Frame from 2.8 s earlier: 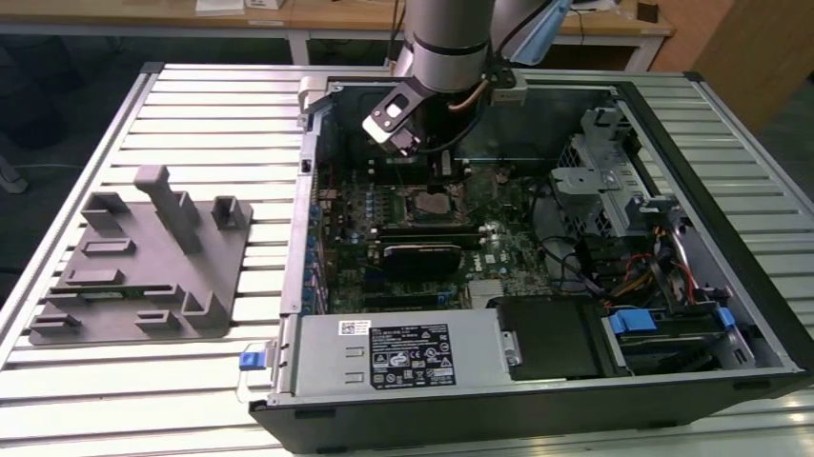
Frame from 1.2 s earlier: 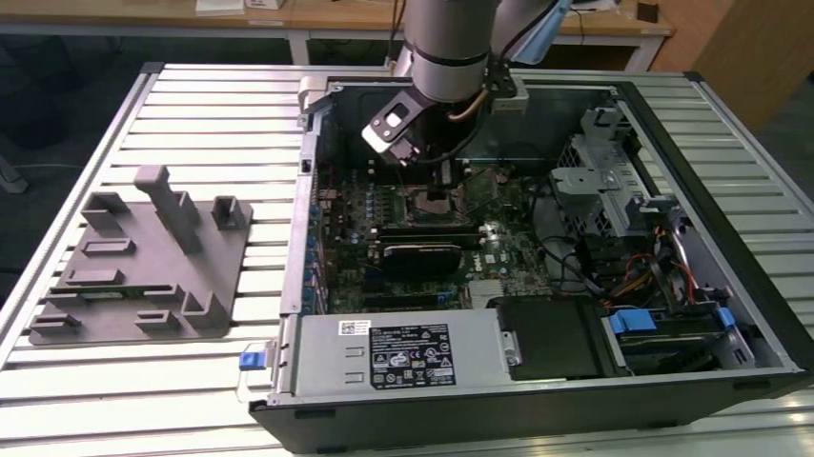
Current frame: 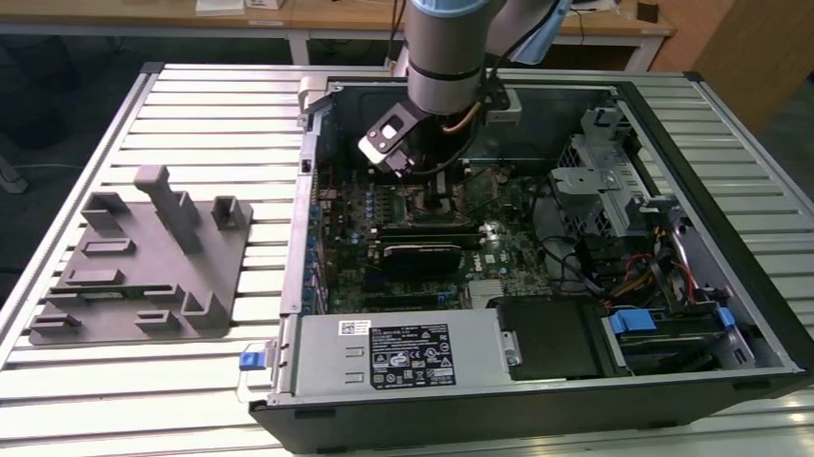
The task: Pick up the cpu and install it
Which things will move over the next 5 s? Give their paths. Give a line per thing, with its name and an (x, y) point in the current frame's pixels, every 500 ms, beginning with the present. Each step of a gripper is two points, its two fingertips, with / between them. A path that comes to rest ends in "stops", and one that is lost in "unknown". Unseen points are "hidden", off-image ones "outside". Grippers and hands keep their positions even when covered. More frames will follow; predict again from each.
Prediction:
gripper: (431, 205)/(431, 205) (430, 207)/(430, 206) (430, 207)/(430, 207) (430, 206)/(430, 205) (430, 206)/(430, 205) (430, 205)/(430, 205) (430, 203)/(430, 203) (431, 199)/(431, 198) (432, 192)/(432, 192) (433, 186)/(433, 186) (433, 181)/(433, 181)

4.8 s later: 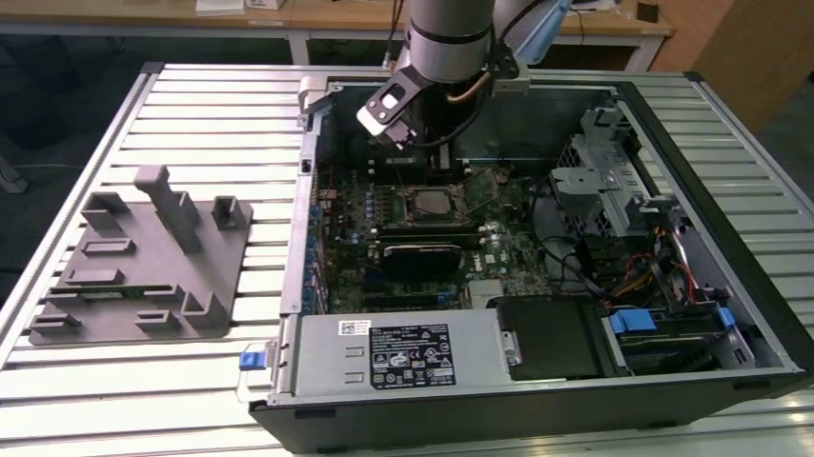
gripper: (433, 183)/(433, 183) (434, 178)/(434, 178) (434, 175)/(434, 175) (434, 175)/(434, 175) (436, 175)/(436, 175) (439, 175)/(439, 175) (441, 175)/(441, 175) (443, 175)/(443, 175) stops

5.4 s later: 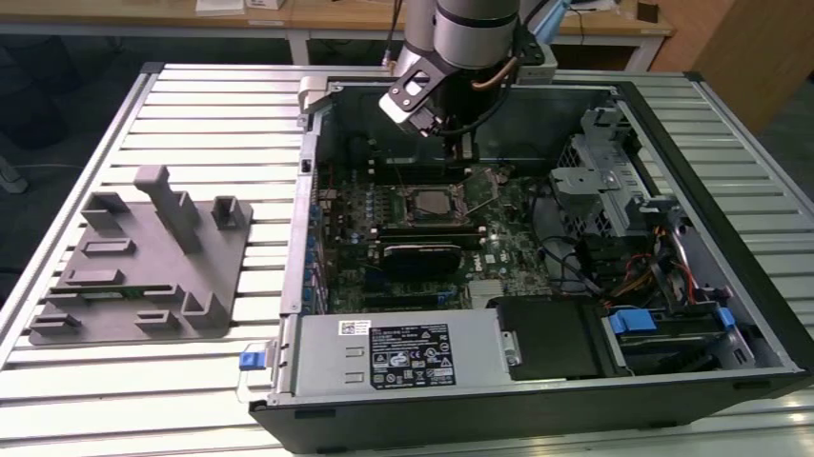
gripper: (451, 175)/(451, 174) (453, 175)/(453, 174) (457, 175)/(457, 174) (463, 175)/(463, 174) (471, 175)/(470, 174) (477, 174)/(477, 174) (484, 174)/(484, 174) (491, 174)/(491, 174) (499, 174)/(499, 174) (507, 174)/(507, 174) (512, 177)/(512, 176)

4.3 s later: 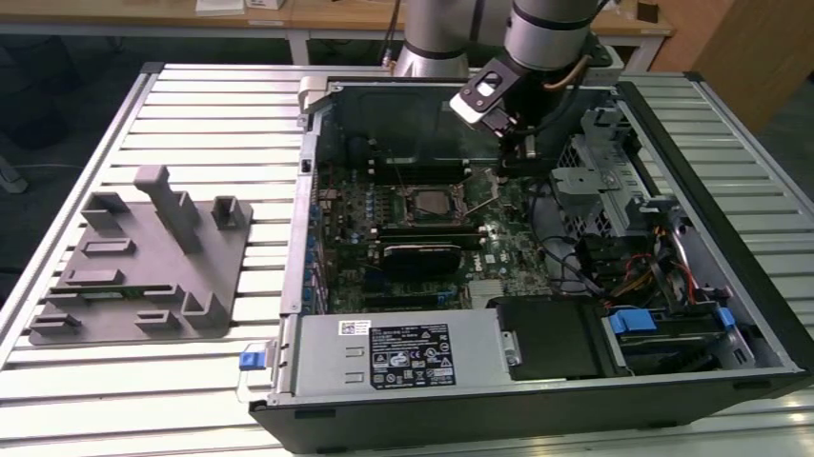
gripper: (504, 174)/(504, 174) (511, 175)/(511, 175) (512, 179)/(512, 179) (511, 183)/(511, 183) (510, 185)/(510, 185) (508, 185)/(508, 185) (505, 186)/(505, 185) (502, 186)/(502, 185) (497, 185)/(497, 185) (493, 185)/(493, 185) (487, 185)/(487, 185)

